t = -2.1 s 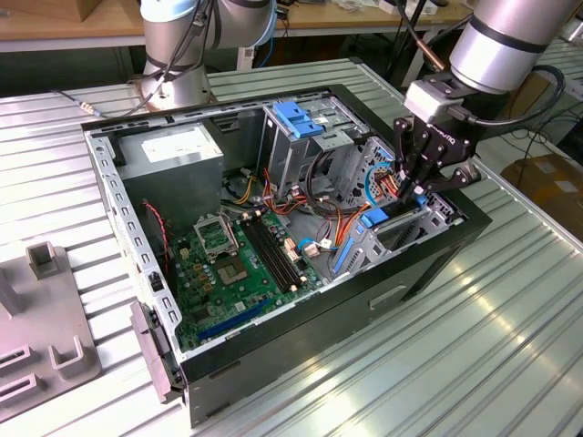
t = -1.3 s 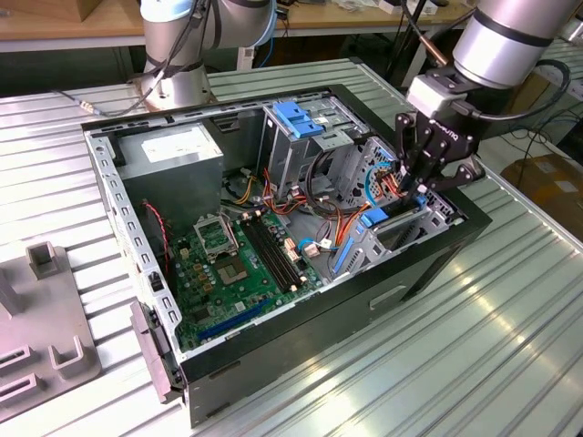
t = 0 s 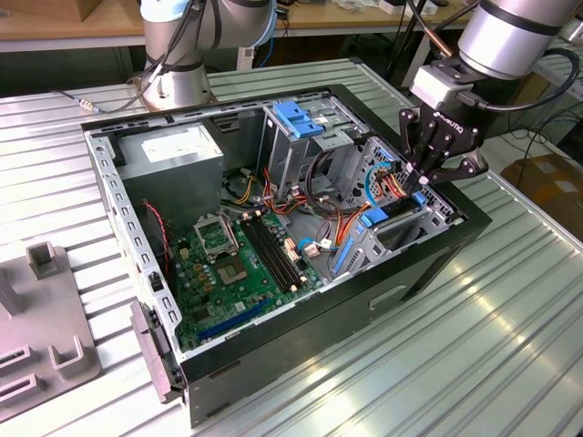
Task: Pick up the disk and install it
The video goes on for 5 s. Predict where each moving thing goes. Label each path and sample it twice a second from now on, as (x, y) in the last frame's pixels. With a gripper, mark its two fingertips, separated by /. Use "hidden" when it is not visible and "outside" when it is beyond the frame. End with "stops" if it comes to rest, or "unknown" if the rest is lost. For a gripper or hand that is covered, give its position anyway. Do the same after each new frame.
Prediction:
gripper: (412, 187)/(412, 187) (412, 187)/(412, 187) (412, 187)/(412, 187) (413, 186)/(413, 186) (417, 179)/(417, 179) (419, 167)/(419, 167) (406, 160)/(406, 160) (407, 161)/(407, 161) (403, 157)/(403, 157) (401, 159)/(401, 159) (396, 158)/(403, 163)

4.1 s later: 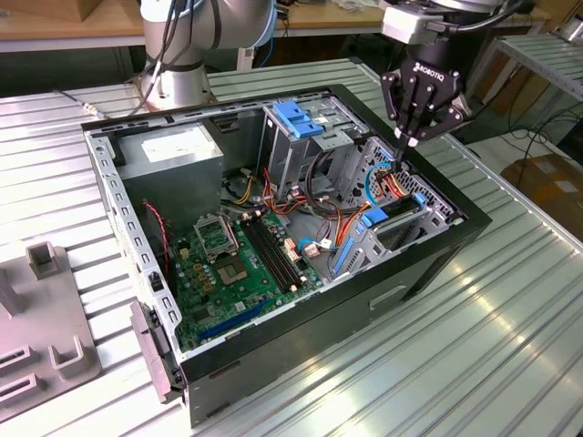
gripper: (403, 156)/(403, 156) (401, 159)/(401, 159) (396, 158)/(404, 164) (392, 158)/(406, 167) (392, 162)/(406, 171) (398, 166)/(403, 169) (401, 169)/(404, 172) (401, 178)/(404, 180) (399, 180)/(402, 182) stops

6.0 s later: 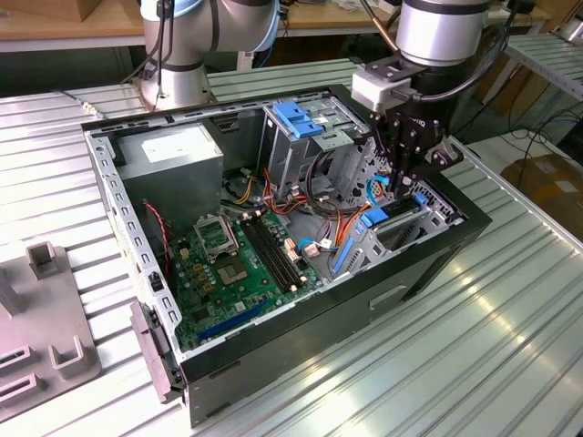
gripper: (398, 188)/(401, 190) (398, 191)/(401, 194) (396, 192)/(399, 194) (395, 193)/(398, 195) (395, 193)/(398, 196) (395, 194)/(398, 196) (394, 195)/(397, 198) stops

